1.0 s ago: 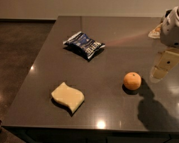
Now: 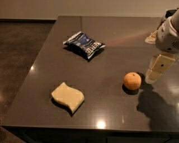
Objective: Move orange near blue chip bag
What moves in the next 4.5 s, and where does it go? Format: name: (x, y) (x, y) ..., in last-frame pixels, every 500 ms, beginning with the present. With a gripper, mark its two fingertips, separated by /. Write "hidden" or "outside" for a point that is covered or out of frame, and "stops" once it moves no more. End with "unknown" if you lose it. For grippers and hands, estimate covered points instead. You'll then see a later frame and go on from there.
orange: (132, 81) (132, 81) (132, 81) (132, 81) (132, 82) (127, 77) (121, 70) (116, 62) (110, 55) (108, 55)
robot gripper: (148, 82)/(146, 41) (145, 85)/(143, 48) (142, 92)/(139, 55) (138, 96)/(134, 64) (131, 92)/(129, 74) (125, 86)/(123, 69) (119, 79)/(118, 63) (113, 71)/(113, 57) (107, 63)/(107, 50) (104, 62)/(107, 49)

